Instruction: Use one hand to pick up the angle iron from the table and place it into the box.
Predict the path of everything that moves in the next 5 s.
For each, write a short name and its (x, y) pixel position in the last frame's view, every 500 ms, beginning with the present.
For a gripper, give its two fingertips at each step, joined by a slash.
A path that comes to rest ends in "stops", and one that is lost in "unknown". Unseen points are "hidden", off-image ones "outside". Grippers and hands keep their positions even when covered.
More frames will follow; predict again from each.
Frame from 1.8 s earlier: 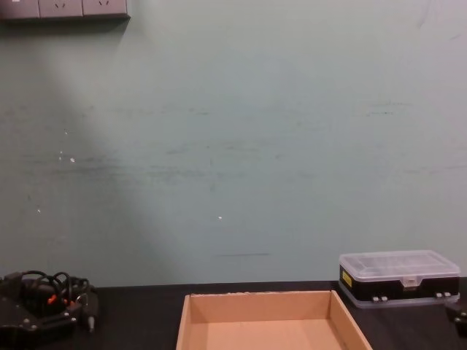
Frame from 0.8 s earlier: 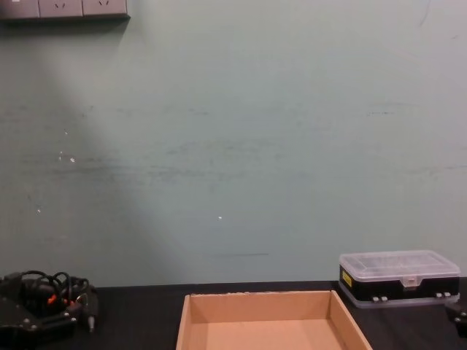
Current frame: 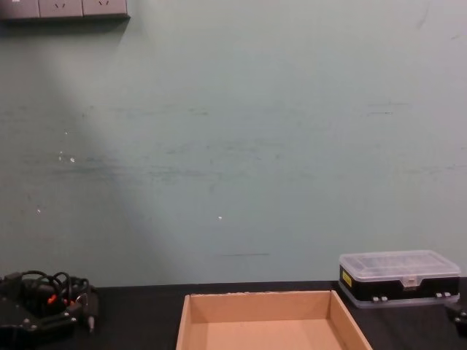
right gripper: (448, 311)/(466, 284) (447, 260)/(466, 235) (427, 198)/(463, 174) (397, 214)/(422, 181) (372, 307)/(386, 268) outside outside outside outside outside outside

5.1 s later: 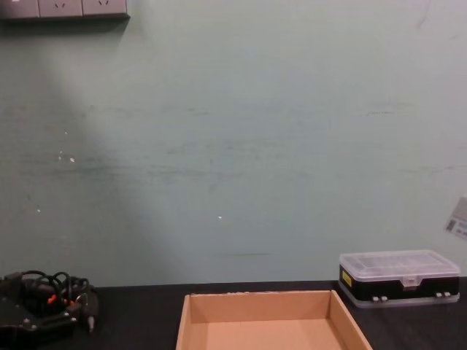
slotted silver angle bracket: hidden hidden hidden hidden (312, 264) (280, 258) (257, 289) (254, 306) (256, 317) (257, 329) (258, 332)
right gripper: outside outside outside outside (312, 241)/(315, 233) (281, 240)/(286, 231) (257, 273)/(262, 264) (250, 289)/(260, 273) (247, 301)/(263, 275) (244, 312)/(266, 277) (258, 275)/(286, 240)

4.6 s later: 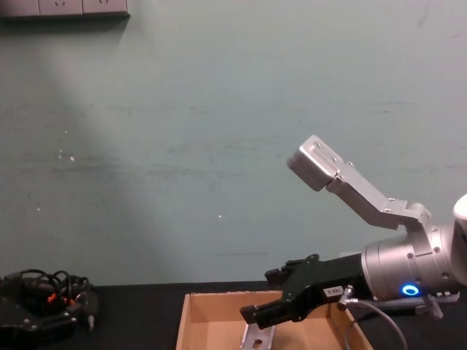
right gripper: (243, 314)/(267, 277) (262, 266)/(291, 230) (282, 217)/(315, 184) (320, 265)/(347, 232) (359, 312)/(379, 280) (387, 349)/(402, 322) (371, 349)/(387, 342) (361, 349)/(377, 349) (361, 349)/(377, 349) outside outside

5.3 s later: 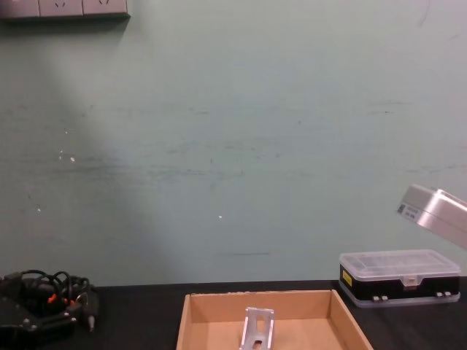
gray metal corner bracket: hidden hidden hidden hidden hidden hidden (307, 304) (307, 307) (310, 310) (320, 333) (326, 349)
right gripper: outside outside outside outside outside outside (315, 326)/(319, 291) (310, 328)/(319, 295) (309, 330)/(322, 299) (311, 339)/(327, 304) (312, 342)/(331, 299)

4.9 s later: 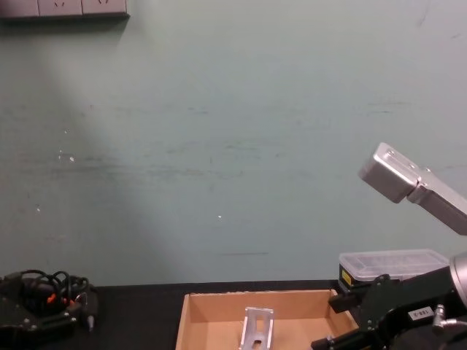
right gripper: (313, 347)/(331, 304) (306, 306)/(330, 264) (299, 266)/(328, 225) (287, 258)/(323, 214) (276, 270)/(317, 228) (270, 322)/(307, 297) (266, 349)/(301, 344) outside outside outside outside

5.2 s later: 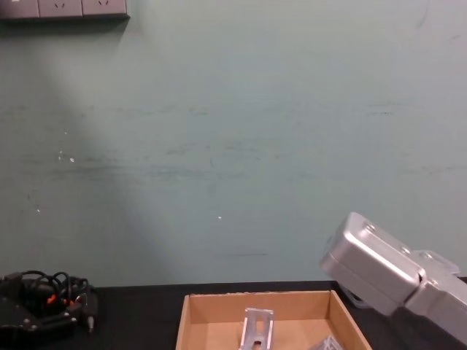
small silver angle bracket: hidden hidden hidden (250, 304) (253, 316) (256, 328) hidden hidden hidden hidden hidden
right gripper: outside outside outside (246, 309)/(261, 293) (248, 320)/(263, 305) (250, 331)/(265, 316) (247, 337)/(267, 315) (240, 340)/(268, 306) (246, 304)/(284, 267) (311, 256)/(360, 224) (366, 245)/(420, 215)

